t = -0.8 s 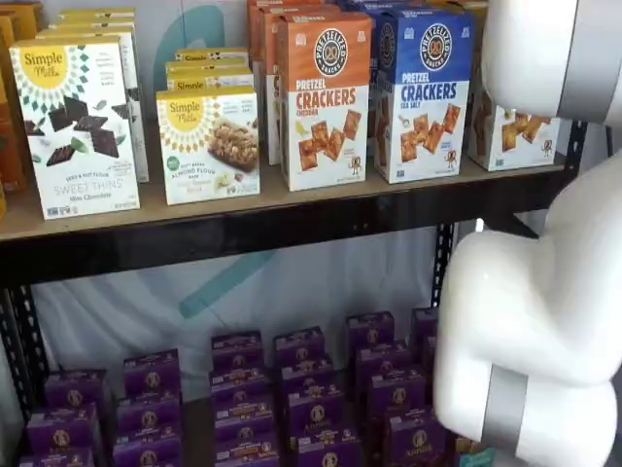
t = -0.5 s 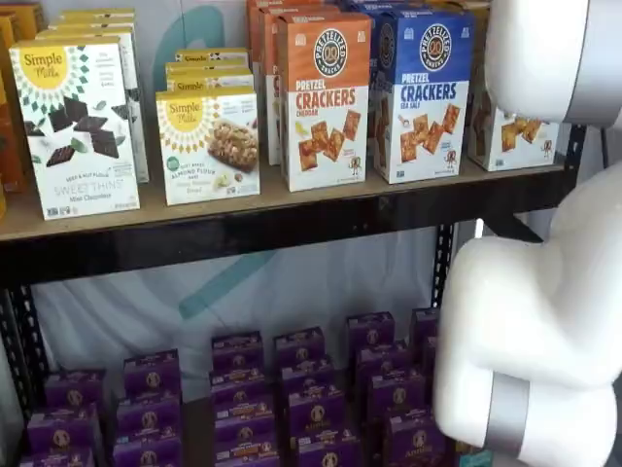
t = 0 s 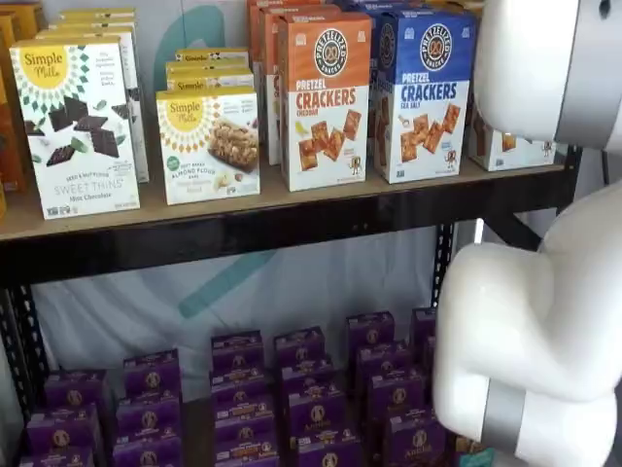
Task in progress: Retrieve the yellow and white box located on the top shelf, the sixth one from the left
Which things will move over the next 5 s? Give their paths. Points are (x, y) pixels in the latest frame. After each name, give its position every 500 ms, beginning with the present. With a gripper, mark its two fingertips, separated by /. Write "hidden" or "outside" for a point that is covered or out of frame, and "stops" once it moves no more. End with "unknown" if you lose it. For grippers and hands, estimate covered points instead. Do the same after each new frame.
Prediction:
robot gripper: (533, 108)/(613, 104) (533, 112)/(614, 108) (531, 110)/(612, 106) (516, 87)/(595, 83) (503, 72)/(580, 68) (497, 67)/(572, 63) (496, 67)/(571, 63) stops

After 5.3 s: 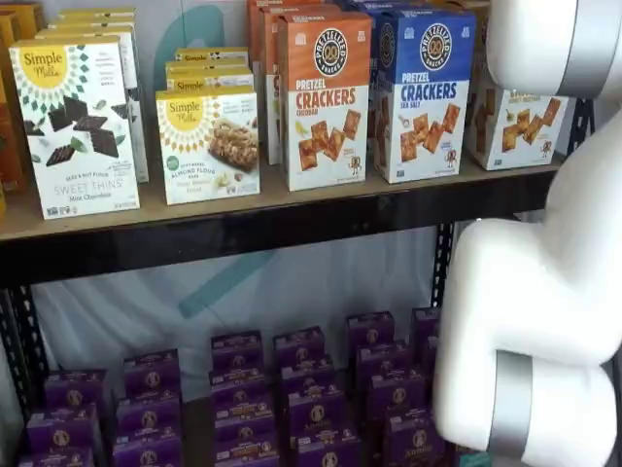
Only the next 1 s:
yellow and white pretzel cracker box: (523, 88) (530, 86) (546, 98)
robot gripper: (497, 67)/(567, 63) (503, 66)/(574, 62) (520, 79)/(595, 75)

